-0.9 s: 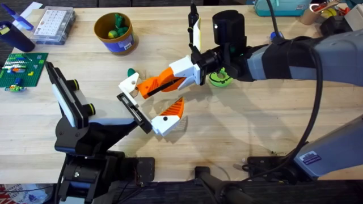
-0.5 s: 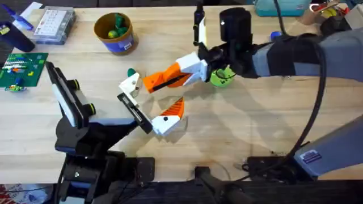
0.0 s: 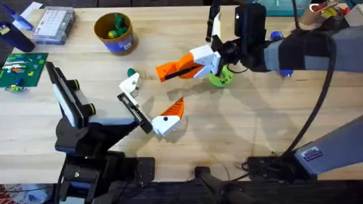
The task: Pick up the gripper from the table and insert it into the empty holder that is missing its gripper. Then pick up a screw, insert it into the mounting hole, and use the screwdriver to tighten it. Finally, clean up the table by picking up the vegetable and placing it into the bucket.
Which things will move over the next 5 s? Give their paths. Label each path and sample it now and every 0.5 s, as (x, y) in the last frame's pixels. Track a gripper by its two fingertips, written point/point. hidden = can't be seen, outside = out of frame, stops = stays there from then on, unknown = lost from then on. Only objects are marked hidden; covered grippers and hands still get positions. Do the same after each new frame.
orange gripper finger: (173, 70) (168, 76) (163, 83) (155, 81) (153, 83) (148, 82) (144, 80) (143, 80) stops
robot's left gripper: (161, 78)/(183, 99) (161, 78)/(183, 99) (161, 78)/(183, 99) (161, 78)/(183, 99) (161, 78)/(182, 99) (159, 77)/(181, 97) (156, 76)/(179, 95) (155, 75)/(179, 94) (155, 75)/(179, 94) (155, 75)/(178, 93) (153, 74)/(177, 91)
robot's right gripper: (178, 71)/(178, 71) (180, 81)/(180, 81) (170, 84)/(170, 84) (162, 81)/(162, 81) (160, 84)/(160, 84) (150, 82)/(150, 82) (142, 79)/(142, 79) (141, 78)/(141, 78) (141, 78)/(141, 78) (140, 78)/(140, 78) (137, 77)/(137, 77)

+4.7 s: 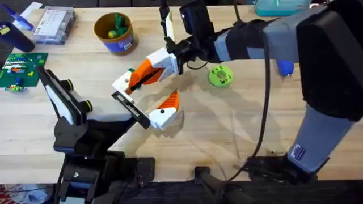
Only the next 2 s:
robot's right gripper: (139, 78)/(139, 78) (135, 75)/(135, 75) (131, 73)/(132, 75) (129, 72)/(133, 77) (125, 67)/(136, 80)

